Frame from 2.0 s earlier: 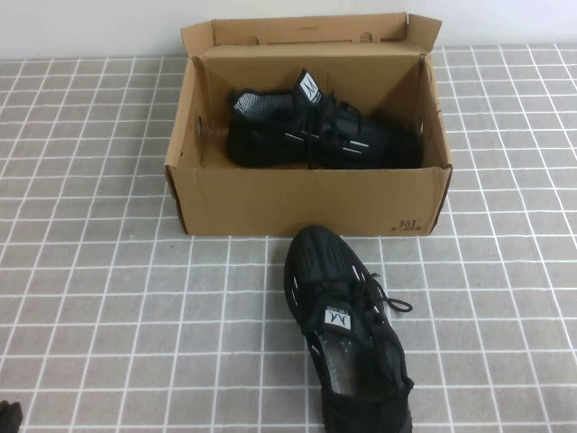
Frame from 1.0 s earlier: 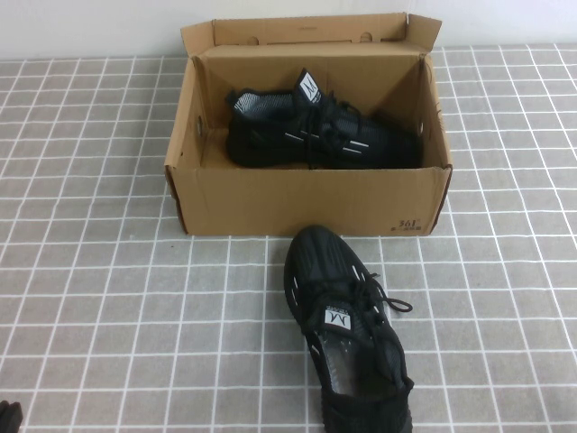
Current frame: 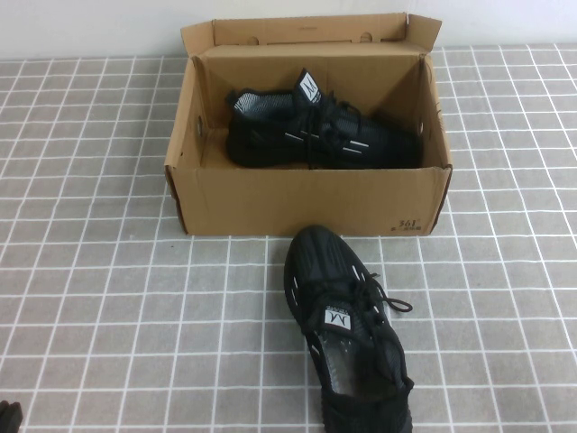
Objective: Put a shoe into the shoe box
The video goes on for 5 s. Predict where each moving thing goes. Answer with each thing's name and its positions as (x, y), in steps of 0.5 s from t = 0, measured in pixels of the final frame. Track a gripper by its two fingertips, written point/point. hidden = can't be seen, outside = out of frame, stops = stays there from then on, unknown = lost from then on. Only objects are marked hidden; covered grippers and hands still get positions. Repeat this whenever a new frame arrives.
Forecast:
black sneaker: (349, 334) (349, 334) (349, 334) (349, 334) (349, 334) (349, 334) (349, 334) (349, 334) (352, 335) (356, 333) (362, 330)
robot's right gripper: outside outside (534, 281)/(534, 281) (392, 362)/(393, 361) (354, 367)/(394, 324) (348, 352)/(386, 309) (345, 322)/(389, 286) (346, 324)/(378, 296) (357, 316)/(362, 312) (391, 294)/(392, 293) (424, 243)/(425, 242)

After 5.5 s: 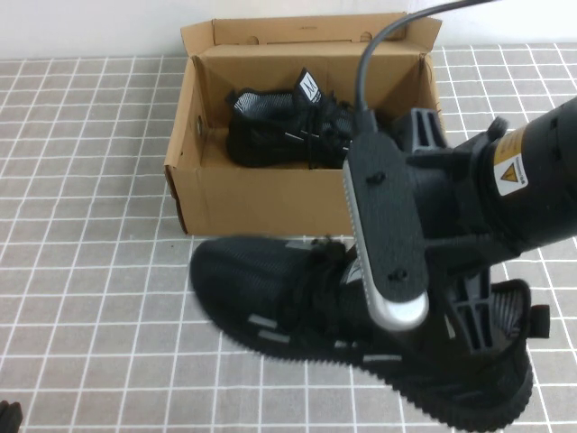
black sneaker: (368, 327) (384, 376) (375, 381) (375, 384) (374, 386) (373, 387) (364, 358) (321, 289) (297, 236) (303, 232) (316, 237)
robot's left gripper: (11, 411)/(11, 411) (4, 385)/(4, 385) outside (133, 328)/(133, 328) (229, 229)/(229, 229) (176, 177)/(176, 177) (165, 174)/(165, 174) (153, 236)/(157, 236) (146, 214)/(177, 192) (158, 212)/(189, 192) (150, 161)/(192, 164)
robot's right gripper: (357, 264)/(357, 263) (359, 317)/(359, 315) (360, 321)/(359, 319) (360, 321)/(360, 320) (358, 323)/(358, 321) (360, 326)/(359, 324) (348, 295)/(348, 294) (313, 226)/(313, 225) (296, 168)/(297, 166) (295, 154)/(296, 152) (312, 170)/(312, 168)

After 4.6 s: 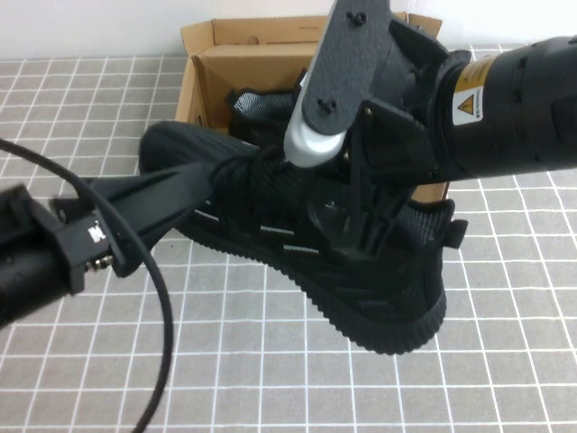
black sneaker: (304, 231) (316, 237) (313, 223) (300, 188) (301, 173) (303, 166) (301, 174) (298, 180) (293, 182) (284, 174) (279, 137)
robot's left gripper: (166, 189)/(200, 183) (158, 192)/(196, 187) (138, 184)/(175, 164) (163, 151)/(188, 119) (150, 143)/(179, 115) (163, 141)/(187, 108) (171, 147)/(194, 115) (175, 134)/(189, 111) (185, 134)/(191, 123) (175, 136)/(182, 125) (153, 79)/(160, 68)
robot's right gripper: (301, 161)/(302, 159) (315, 170)/(316, 169) (306, 149)/(307, 147) (296, 122)/(297, 120) (291, 100)/(292, 99) (296, 89)/(297, 87) (285, 95)/(286, 94) (282, 109)/(283, 108) (280, 114)/(281, 113) (270, 122)/(304, 83) (375, 147)/(406, 109)

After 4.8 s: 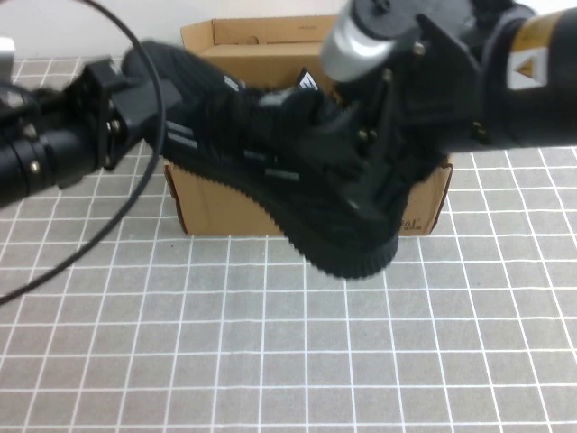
black sneaker: (278, 160) (280, 104) (310, 70) (320, 68) (328, 99) (332, 112) stops
robot's left gripper: (165, 102)/(172, 91) (155, 77)/(161, 64) (219, 32)/(224, 17) (224, 64)/(229, 50) (238, 90)/(243, 77) (244, 100)/(250, 88) (241, 103)/(248, 90) (233, 107)/(238, 94) (241, 107)/(246, 94) stops
robot's right gripper: (313, 143)/(343, 102) (507, 91)/(521, 80) (515, 103)/(516, 102) (564, 80)/(564, 80) (564, 80)/(564, 80) (563, 79)/(563, 79) (542, 79)/(542, 79) (507, 66)/(507, 66) (505, 1)/(506, 1) (400, 41)/(413, 39) (350, 31)/(379, 43)

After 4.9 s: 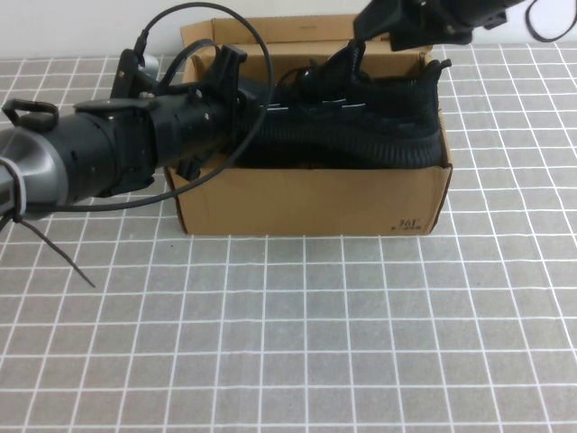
black sneaker: (328, 112) (328, 113) (328, 114) (327, 114) (329, 115) (334, 117) (327, 109) (325, 102) (325, 96) (314, 107) (312, 127)
robot's left gripper: (242, 107)/(248, 94) (242, 107)/(248, 94) (242, 107)/(248, 94) (242, 107)/(248, 94) (243, 107)/(249, 95) (249, 115)/(272, 85) (241, 83)/(270, 43) (156, 99)/(186, 65) (127, 76)/(145, 44) (141, 30)/(150, 6) (150, 28)/(158, 6)
robot's right gripper: (355, 34)/(385, 45) (339, 52)/(367, 66) (329, 58)/(356, 74) (317, 67)/(336, 78) (323, 75)/(324, 75) (335, 75)/(336, 75) (331, 73)/(332, 73) (322, 49)/(323, 49) (311, 51)/(312, 51) (293, 64)/(294, 64) (299, 96)/(300, 96)

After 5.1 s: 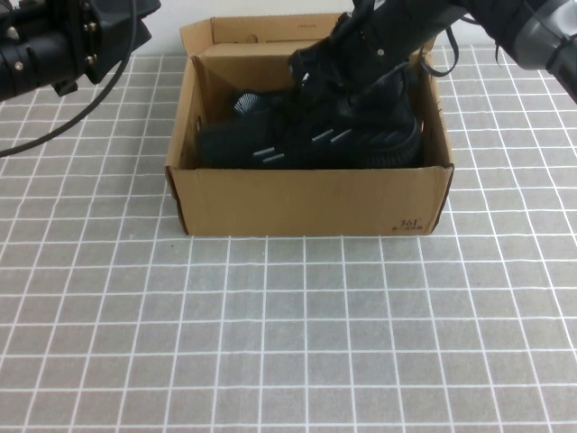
black sneaker: (312, 132) (312, 143) (312, 154) (311, 164) (310, 170) stops
robot's left gripper: (150, 28)/(158, 6) (153, 28)/(161, 6) (156, 28)/(164, 6) (159, 28)/(166, 6) (160, 28)/(167, 6) outside outside outside outside outside outside
robot's right gripper: (305, 102)/(306, 102) (313, 115)/(314, 115) (304, 127)/(304, 127) (285, 144)/(314, 149) (297, 86)/(331, 89) (331, 5)/(333, 5) (448, 40)/(448, 40) outside outside outside outside

